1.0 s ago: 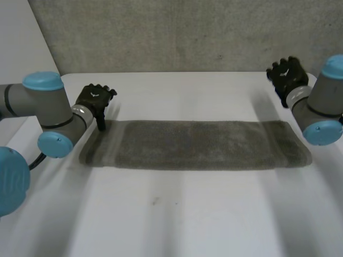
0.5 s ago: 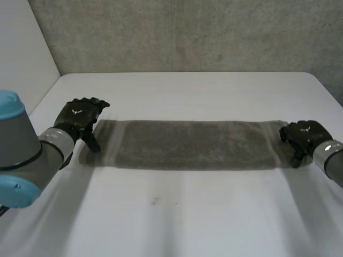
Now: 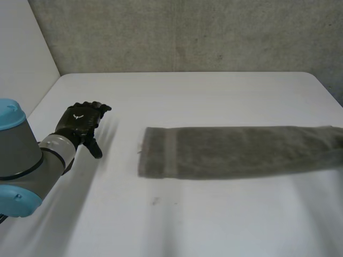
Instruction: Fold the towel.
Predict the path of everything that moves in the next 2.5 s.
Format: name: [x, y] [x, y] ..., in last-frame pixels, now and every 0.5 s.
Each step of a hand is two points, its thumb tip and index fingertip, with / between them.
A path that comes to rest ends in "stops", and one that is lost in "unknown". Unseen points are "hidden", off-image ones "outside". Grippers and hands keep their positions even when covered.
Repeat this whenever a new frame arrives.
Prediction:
grey towel: [247, 152] [206, 150] [197, 151] [178, 149] [174, 151] [175, 153]
left robot hand: [99, 157]/[110, 109] [100, 159]/[111, 110] [107, 162]/[120, 113] [109, 154]/[123, 102] [138, 159]/[148, 110] [160, 165]/[166, 119]
right robot hand: outside [181, 147]/[167, 124] [248, 174]/[232, 150] [183, 160]/[167, 141] [191, 159]/[177, 127] [211, 162]/[199, 119]

